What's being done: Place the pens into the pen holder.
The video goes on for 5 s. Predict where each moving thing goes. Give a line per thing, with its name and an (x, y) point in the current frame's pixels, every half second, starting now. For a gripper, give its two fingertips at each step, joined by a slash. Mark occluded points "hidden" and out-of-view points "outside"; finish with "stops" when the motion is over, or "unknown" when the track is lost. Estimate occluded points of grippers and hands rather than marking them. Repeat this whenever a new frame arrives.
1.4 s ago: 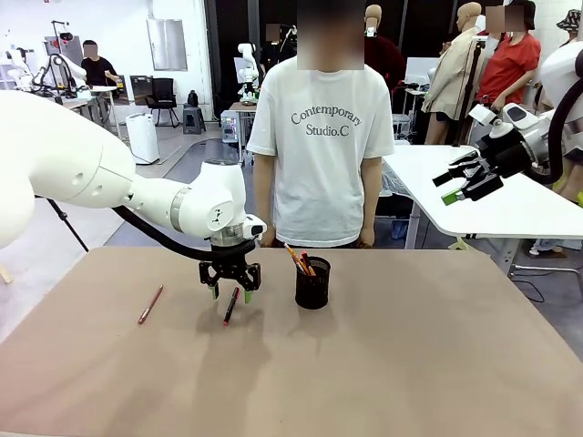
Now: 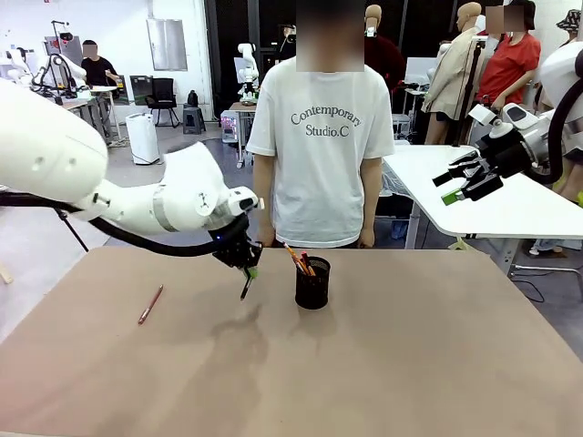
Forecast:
black marker with pink cap: (248, 282) (265, 253) (282, 224) (300, 213) (315, 222) (321, 236) (318, 275) (314, 285) stops
robot's left gripper: (255, 279)/(251, 279) (290, 225)/(287, 226) (295, 203)/(293, 203) (303, 209)/(301, 208) (322, 218)/(321, 216) (327, 223)/(326, 221) (329, 226)/(326, 220) (325, 228)/(319, 216) (324, 227)/(315, 214) (317, 231)/(312, 216) (275, 233)/(275, 221)

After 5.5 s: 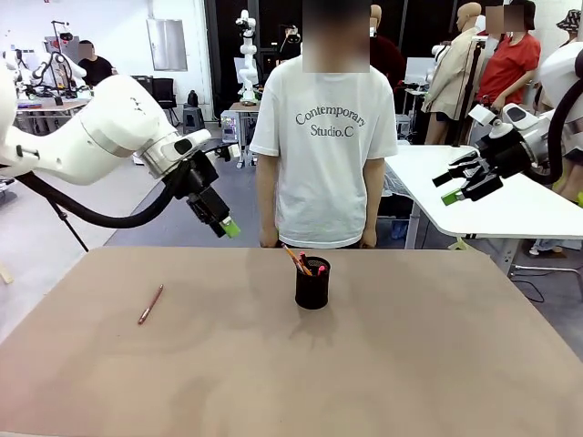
slim reddish pen: (151, 304) (151, 304) (151, 304) (151, 304) (151, 304) (151, 304) (151, 304) (152, 304) (155, 305) (176, 284) (198, 256)
robot's left gripper: (235, 236)/(223, 235) (208, 263)/(187, 256) (172, 280)/(148, 267) (172, 282)/(145, 271) (168, 291)/(138, 282) (168, 293)/(137, 286) (169, 294)/(138, 288) (162, 296)/(146, 292) (158, 295)/(155, 295) (191, 279)/(188, 280) (210, 227)/(209, 228)

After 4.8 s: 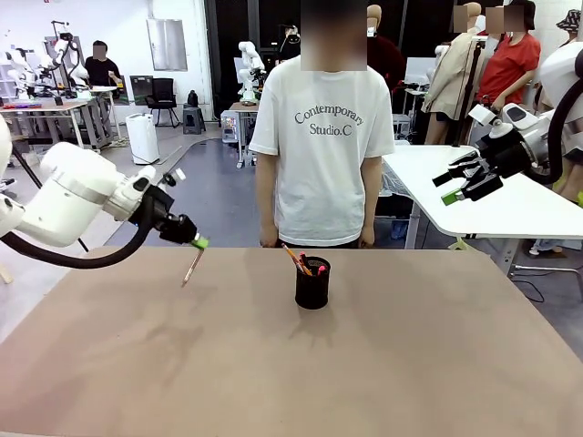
slim reddish pen: (195, 262) (203, 246) (210, 230) (229, 234) (282, 221) (303, 225) (314, 245) (310, 274) stops
robot's left gripper: (205, 249)/(204, 249) (218, 210)/(218, 209) (218, 214)/(218, 212) (239, 219)/(239, 217) (285, 208)/(286, 206) (311, 210)/(312, 207) (320, 216)/(321, 213) (314, 221)/(319, 207) (304, 225)/(313, 202) (304, 226)/(311, 203) (286, 229)/(294, 207)

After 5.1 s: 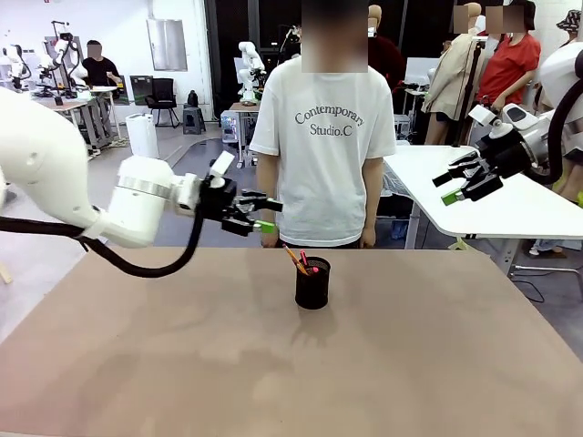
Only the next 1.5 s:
robot's left gripper: (275, 230)/(284, 208) (217, 231)/(231, 210) (181, 225)/(196, 204) (174, 223)/(185, 202)

